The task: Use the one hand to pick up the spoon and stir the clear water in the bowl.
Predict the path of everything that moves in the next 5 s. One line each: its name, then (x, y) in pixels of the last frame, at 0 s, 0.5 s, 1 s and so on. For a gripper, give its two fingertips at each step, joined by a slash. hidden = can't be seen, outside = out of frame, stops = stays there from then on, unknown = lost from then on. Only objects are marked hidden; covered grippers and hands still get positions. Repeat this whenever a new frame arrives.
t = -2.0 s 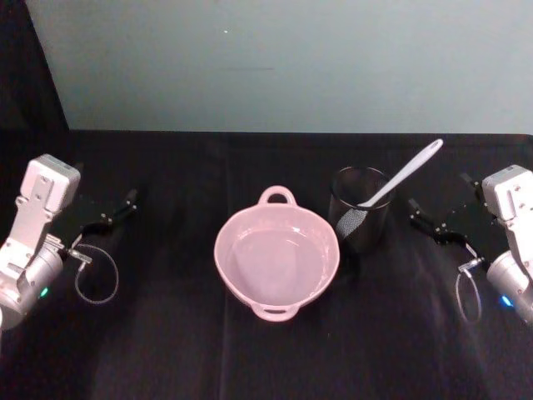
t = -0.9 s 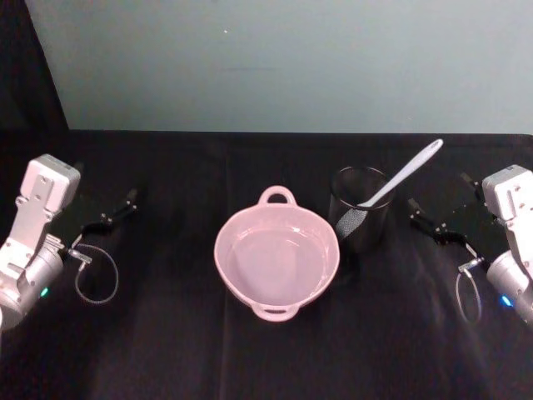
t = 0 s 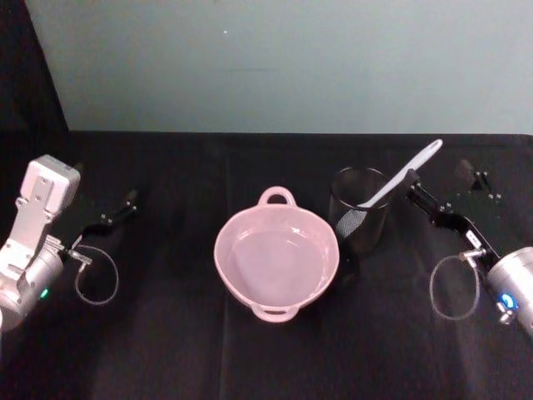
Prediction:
white spatula spoon: (387, 188) (387, 188) (387, 188) (387, 188) (387, 188) (385, 188) (383, 187) (382, 160) (375, 127) (310, 153) (272, 196)
robot's right gripper: (408, 175)/(458, 165) (403, 152)/(442, 167) (392, 149)/(430, 165) (389, 149)/(427, 163) (396, 150)/(420, 160) (406, 156)/(412, 158) (404, 153)/(410, 155) (399, 118)/(405, 117) (380, 77)/(387, 74) (293, 107)/(299, 103) (256, 169)/(262, 163)

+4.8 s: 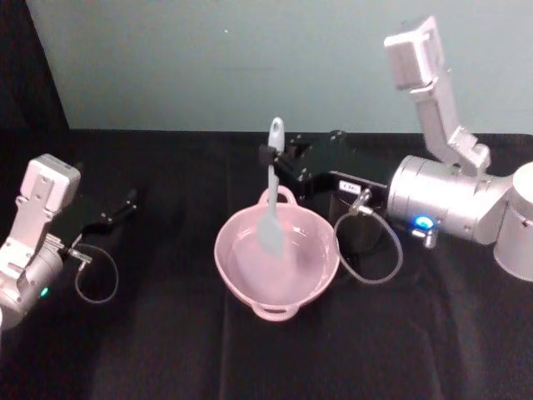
white spatula spoon: (272, 192) (271, 202) (270, 213) (267, 224) (251, 238) (246, 227) (273, 211) (263, 227) (255, 237) (269, 224) (283, 210)
robot's right gripper: (262, 155)/(267, 150) (257, 181)/(262, 175) (257, 178)/(262, 173) (260, 186)/(265, 181) (240, 206)/(245, 200) (223, 192)/(227, 187) (254, 170)/(259, 165) (262, 195)/(267, 190) (216, 205)/(221, 199) (224, 174)/(230, 169) (267, 160)/(272, 155)

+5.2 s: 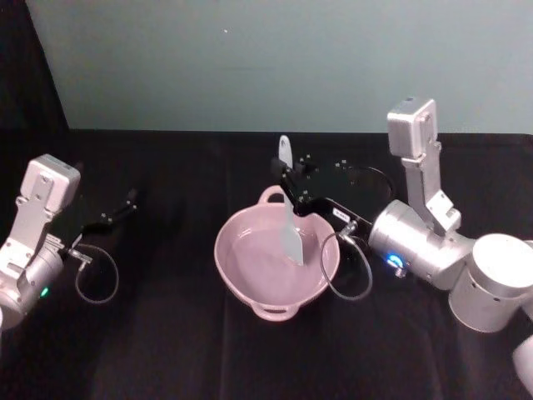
white spatula spoon: (289, 205) (258, 238) (238, 223) (270, 197) (286, 217) (277, 210) (268, 203) (266, 205) (272, 219) (247, 225) (250, 205)
robot's right gripper: (274, 166)/(280, 161) (245, 203)/(250, 197) (221, 184)/(227, 179) (256, 158)/(262, 153) (269, 180)/(275, 175) (219, 202)/(225, 197) (224, 172)/(230, 167) (265, 158)/(271, 154) (267, 175)/(273, 170) (223, 192)/(229, 186) (229, 156)/(235, 151)

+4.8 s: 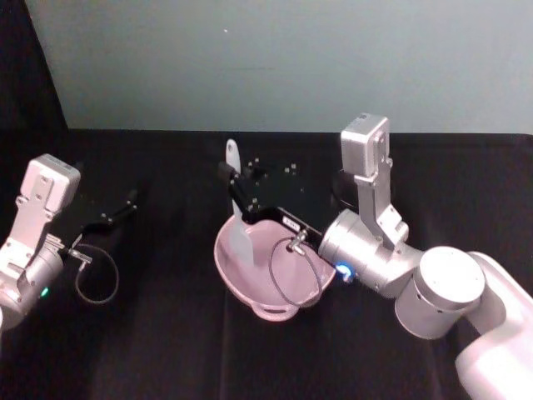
white spatula spoon: (238, 208) (268, 200) (293, 200) (268, 223) (249, 215) (267, 205) (287, 202) (278, 227) (261, 229) (265, 209) (279, 205)
robot's right gripper: (222, 167)/(228, 162) (251, 148)/(257, 143) (282, 161)/(288, 156) (254, 186)/(260, 181) (233, 178)/(238, 174) (244, 158)/(250, 153) (283, 161)/(289, 157) (277, 193)/(283, 188) (243, 196)/(249, 191) (242, 167)/(248, 163) (273, 166)/(279, 162)

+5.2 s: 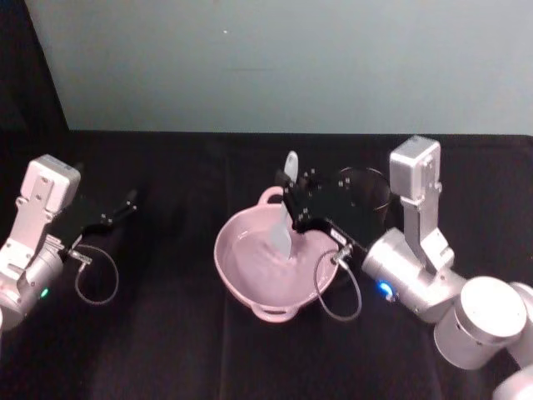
white spatula spoon: (286, 209) (277, 223) (297, 201) (330, 163) (373, 139) (394, 141) (390, 152) (386, 163) (382, 177) (379, 183) (376, 187)
robot's right gripper: (278, 177)/(284, 173) (271, 186)/(278, 181) (292, 161)/(299, 157) (336, 111)/(343, 108) (397, 86)/(404, 86) (421, 89)/(427, 90) (414, 102)/(420, 103) (405, 118)/(411, 120) (403, 138)/(409, 140) (399, 146)/(404, 148) (394, 151)/(400, 153)

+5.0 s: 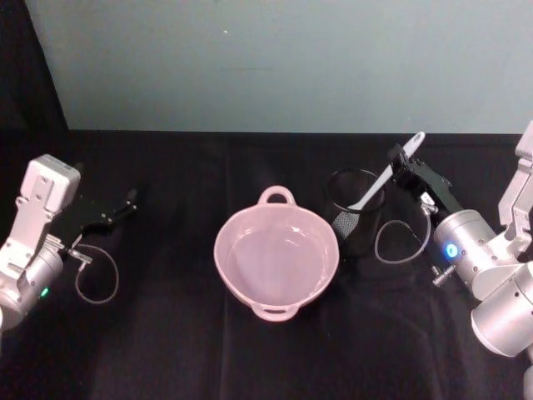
robot's right gripper: (394, 151)/(400, 153) (395, 150)/(400, 152) (401, 152)/(407, 154) (401, 153)/(406, 155) (392, 149)/(412, 155) (381, 151)/(423, 161) (392, 170)/(444, 170) (411, 208)/(467, 198) (432, 227)/(488, 219) stops

